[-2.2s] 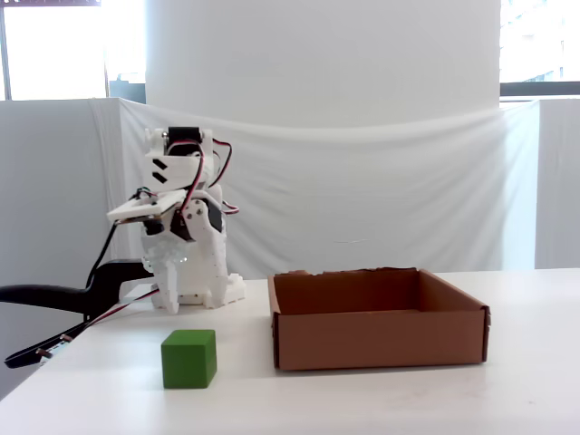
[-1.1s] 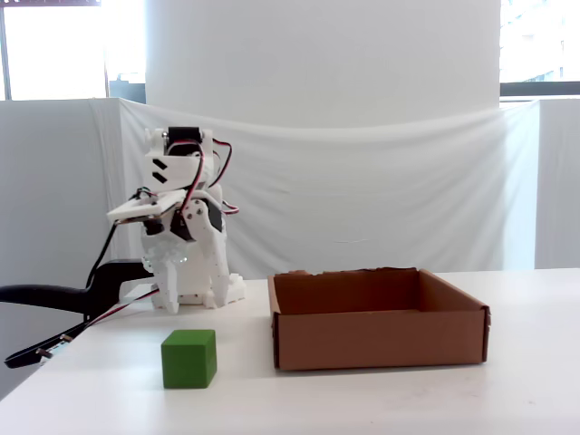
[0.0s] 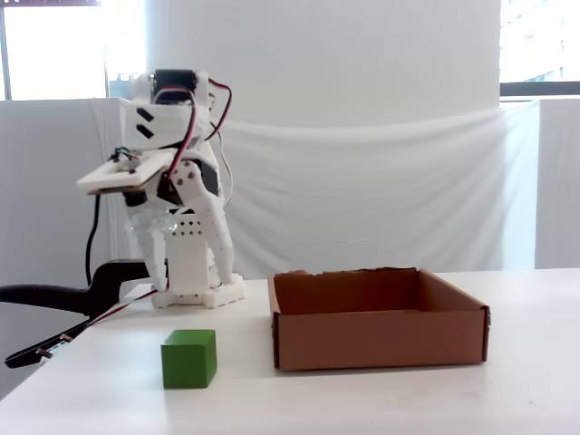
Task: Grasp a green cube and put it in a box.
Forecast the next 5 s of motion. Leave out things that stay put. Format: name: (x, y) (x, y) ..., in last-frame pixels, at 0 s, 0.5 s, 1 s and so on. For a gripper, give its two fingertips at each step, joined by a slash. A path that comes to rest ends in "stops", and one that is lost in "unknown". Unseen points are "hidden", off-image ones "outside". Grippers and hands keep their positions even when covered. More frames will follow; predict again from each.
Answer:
green cube: (188, 359) (188, 359) (188, 359) (188, 359) (187, 359) (190, 333) (230, 304) (293, 285) (333, 285) (337, 309) (335, 314)
white robot gripper: (161, 290)/(226, 283) (155, 316)/(222, 312) (148, 343)/(219, 341) (158, 362)/(223, 362) (160, 367)/(214, 371) (165, 343)/(218, 346) (206, 315)/(258, 315) (270, 297)/(318, 293) (311, 298)/(355, 291) (315, 318)/(359, 310) (293, 309)/(346, 301)

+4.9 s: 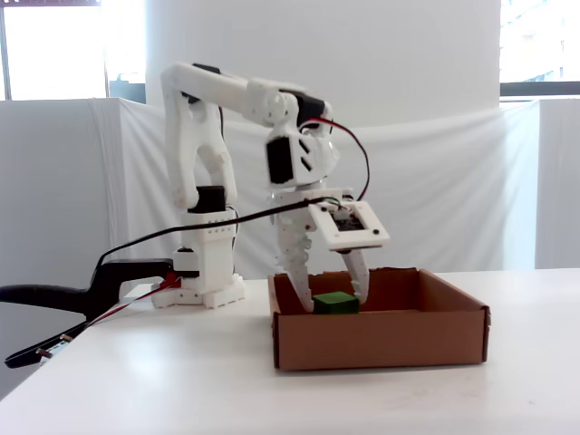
white robot gripper: (309, 311)/(362, 302) (230, 303)/(284, 297) (178, 306)/(231, 304) (167, 320)/(217, 320) (165, 315)/(213, 315) (167, 314)/(212, 313) (173, 313)/(217, 310) (176, 313)/(220, 305) stops

